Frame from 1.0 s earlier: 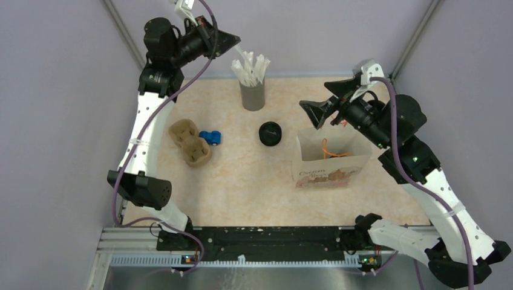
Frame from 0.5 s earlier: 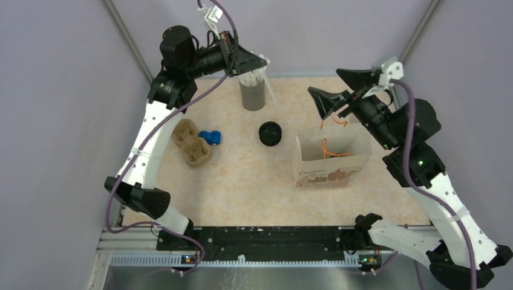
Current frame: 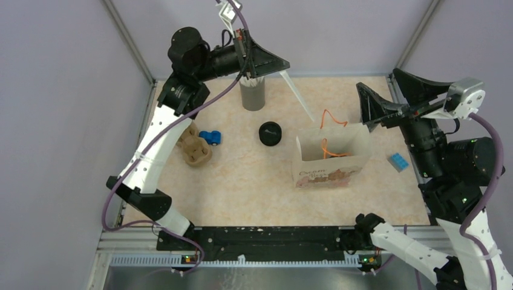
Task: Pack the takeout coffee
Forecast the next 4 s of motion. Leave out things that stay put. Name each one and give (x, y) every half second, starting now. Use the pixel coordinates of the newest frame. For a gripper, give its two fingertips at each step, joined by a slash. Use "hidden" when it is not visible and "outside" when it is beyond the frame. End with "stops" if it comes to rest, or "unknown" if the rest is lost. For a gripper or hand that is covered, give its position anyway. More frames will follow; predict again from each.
white wrapped straw: (298, 96) (317, 108) (334, 124) (345, 144) hidden (316, 144) stops
robot's left gripper: (290, 63)/(290, 63) (318, 78)/(318, 78) (342, 97)/(342, 97) (347, 126)/(348, 126) (317, 109)/(333, 115) (277, 85)/(298, 95) (269, 104)/(290, 113) (237, 112)/(259, 124) (233, 115)/(255, 125)
robot's right gripper: (359, 80)/(392, 68) (362, 87)/(395, 75) (373, 94)/(407, 83) (376, 98)/(411, 87) (356, 110)/(386, 104) (337, 132)/(359, 124) (324, 132)/(348, 124) (357, 119)/(386, 121) (364, 127)/(392, 130)

